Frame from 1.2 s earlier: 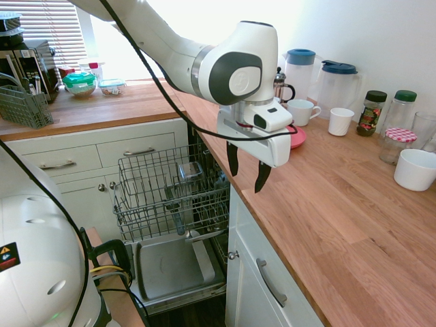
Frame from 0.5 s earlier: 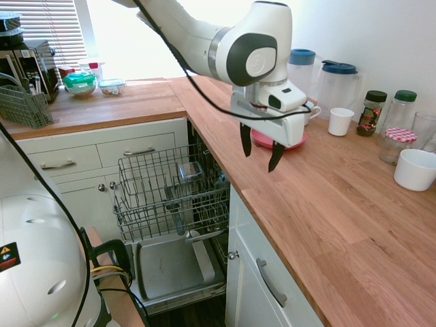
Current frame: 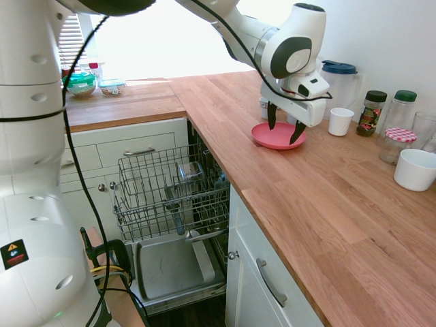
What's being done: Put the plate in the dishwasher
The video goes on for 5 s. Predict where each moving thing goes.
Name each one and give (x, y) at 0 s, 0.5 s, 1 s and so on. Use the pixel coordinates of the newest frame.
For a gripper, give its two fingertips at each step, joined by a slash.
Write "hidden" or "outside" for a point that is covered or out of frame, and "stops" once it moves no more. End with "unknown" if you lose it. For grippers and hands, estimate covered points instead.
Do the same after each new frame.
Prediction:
pink plate: (279, 136) (279, 136) (279, 136) (279, 136) (279, 135) (277, 135) (273, 131) (263, 109) (253, 86) (229, 82) (206, 79)
gripper: (292, 143)/(273, 130) (301, 145)/(285, 130) (304, 150)/(288, 134) (304, 151)/(288, 136) (301, 151)/(289, 139) (297, 148)/(291, 143) (296, 145)/(296, 145) (310, 119)/(310, 119) (282, 73)/(282, 73) (238, 59)/(238, 59) (215, 47)/(215, 47)

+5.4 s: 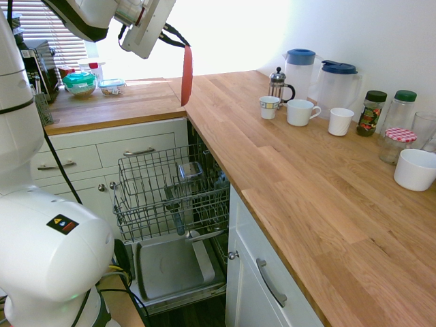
pink plate: (187, 76) (176, 77) (171, 87) (170, 113) (166, 138) (165, 150) (165, 158) (163, 164) (162, 166) (158, 174) (157, 175)
gripper: (189, 44)/(189, 44) (170, 48)/(170, 48) (166, 53)/(166, 53) (167, 85)/(167, 85) (164, 114)/(164, 114) (163, 125)/(163, 125) (165, 135)/(165, 135) (164, 140)/(164, 140) (160, 141)/(160, 141) (153, 151)/(153, 151) (153, 151)/(153, 151)

